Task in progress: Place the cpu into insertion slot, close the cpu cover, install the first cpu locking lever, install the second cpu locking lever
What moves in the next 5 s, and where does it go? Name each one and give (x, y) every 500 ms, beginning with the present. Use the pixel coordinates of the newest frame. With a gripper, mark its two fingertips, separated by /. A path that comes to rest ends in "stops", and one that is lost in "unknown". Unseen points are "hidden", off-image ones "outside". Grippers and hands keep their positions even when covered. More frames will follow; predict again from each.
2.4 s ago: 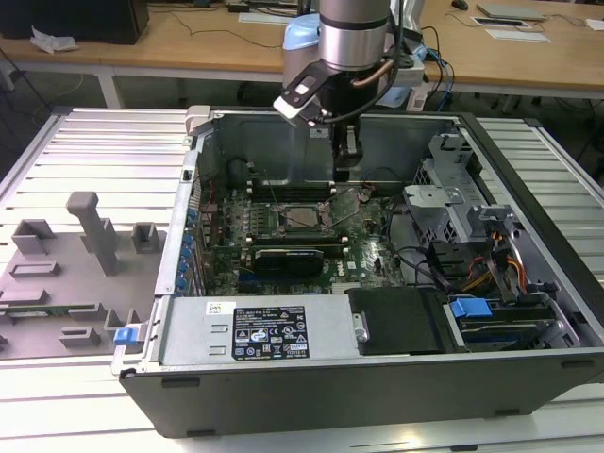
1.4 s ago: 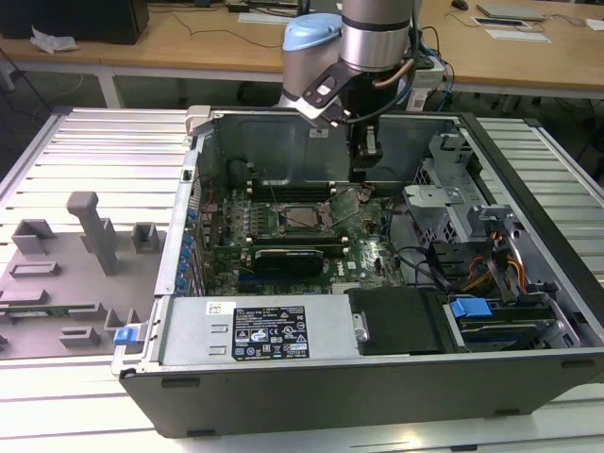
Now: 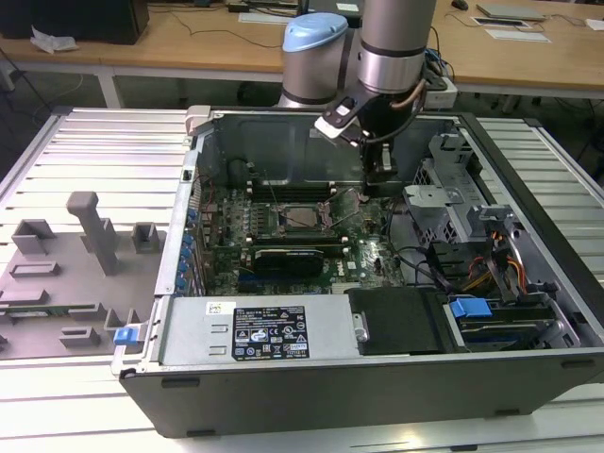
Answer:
metal cpu cover: (343, 206) (343, 206) (340, 205) (335, 205) (324, 209) (313, 213) (304, 216) stops
gripper: (369, 194)/(369, 194) (370, 198)/(370, 198) (369, 200)/(369, 200) (361, 201)/(361, 200) (357, 201)/(357, 200) (330, 201)/(330, 201) (315, 202)/(315, 202) (307, 203)/(307, 203) (300, 205)/(300, 205) stops

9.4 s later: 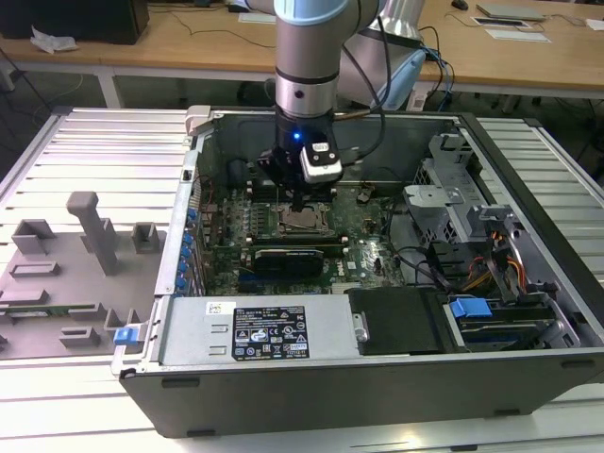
gripper: (299, 209)/(298, 209) (299, 210)/(298, 210) (299, 210)/(298, 210) (298, 212)/(298, 212) (294, 215)/(294, 215) (290, 217)/(289, 217) stops

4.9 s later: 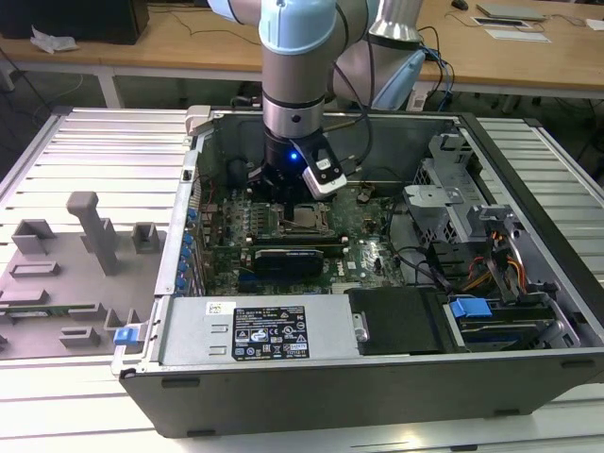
gripper: (289, 217)/(289, 217) (291, 217)/(291, 217) (291, 216)/(291, 216) (288, 217)/(288, 217) (288, 218)/(288, 218) (289, 217)/(288, 217) (289, 213)/(289, 213) (292, 217)/(292, 217) (303, 216)/(302, 216) (303, 212)/(303, 212) (303, 211)/(302, 211)

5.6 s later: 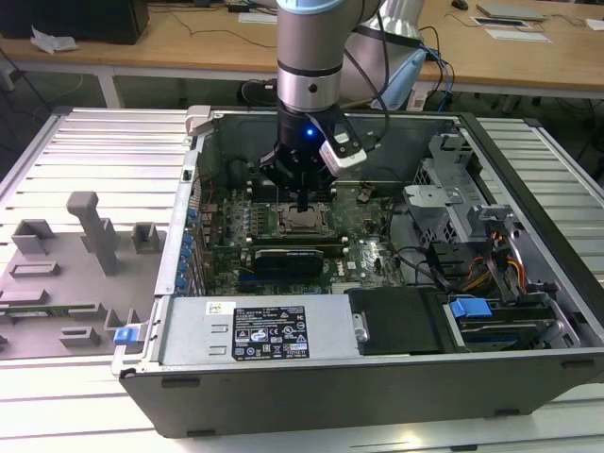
gripper: (302, 209)/(302, 209) (302, 209)/(302, 209) (302, 209)/(302, 209) (302, 209)/(301, 209) (296, 209)/(296, 209) (297, 202)/(296, 202) (297, 197)/(297, 197) (292, 197)/(291, 197) (285, 197)/(285, 197) (282, 195)/(282, 195) (277, 193)/(276, 193)

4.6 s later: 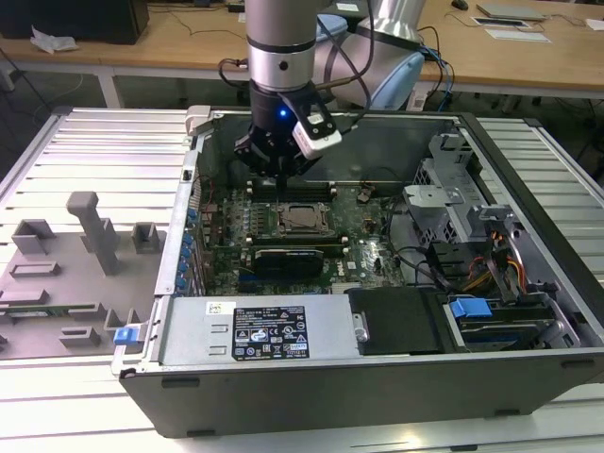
cpu locking lever: (277, 190) (277, 190) (277, 190) (277, 190) (286, 191) (291, 193) (293, 194) stops
gripper: (281, 195)/(281, 195) (275, 192)/(275, 192) (271, 186)/(271, 186) (269, 177)/(269, 177) (274, 175)/(273, 175) (288, 176)/(288, 176) (297, 176)/(297, 176) (302, 178)/(301, 178) (304, 179)/(304, 179) (303, 184)/(302, 184) (301, 190)/(301, 190)

